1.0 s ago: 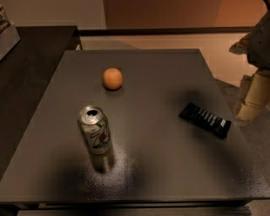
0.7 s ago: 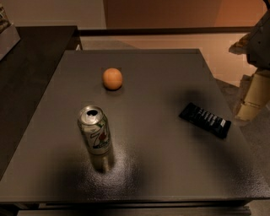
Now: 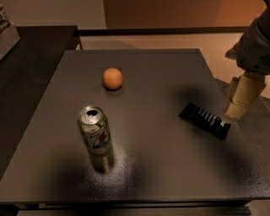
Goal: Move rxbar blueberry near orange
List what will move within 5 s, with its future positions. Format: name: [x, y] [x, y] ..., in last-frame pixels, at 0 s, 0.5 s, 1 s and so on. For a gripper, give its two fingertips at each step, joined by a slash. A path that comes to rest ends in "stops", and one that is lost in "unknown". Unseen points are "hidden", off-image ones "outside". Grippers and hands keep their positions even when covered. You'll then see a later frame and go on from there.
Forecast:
dark rxbar blueberry bar: [205, 120] [205, 120] [205, 120] [205, 120] [205, 120] [205, 120] [205, 120] [204, 118] [202, 112] [190, 100] [176, 91]
robot gripper with tan fingers: [228, 121]/[227, 55] [224, 125]/[228, 65] [221, 129]/[229, 74] [215, 136]/[225, 88] [207, 141]/[218, 100] [206, 140]/[215, 102] [205, 135]/[210, 107] [204, 128]/[207, 111] [203, 120]/[205, 106] [191, 107]/[194, 94] [177, 99]/[180, 85]

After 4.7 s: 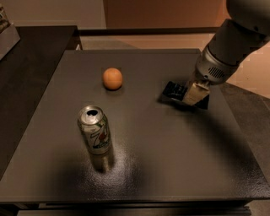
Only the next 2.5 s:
dark rxbar blueberry bar: [186, 96] [171, 88] [161, 86] [153, 85] [149, 88] [147, 92]
robot gripper with tan fingers: [187, 103]/[189, 90] [173, 96]/[175, 83] [163, 93]/[165, 81] [155, 92]/[157, 80] [149, 96]/[153, 81] [147, 99]/[151, 82]

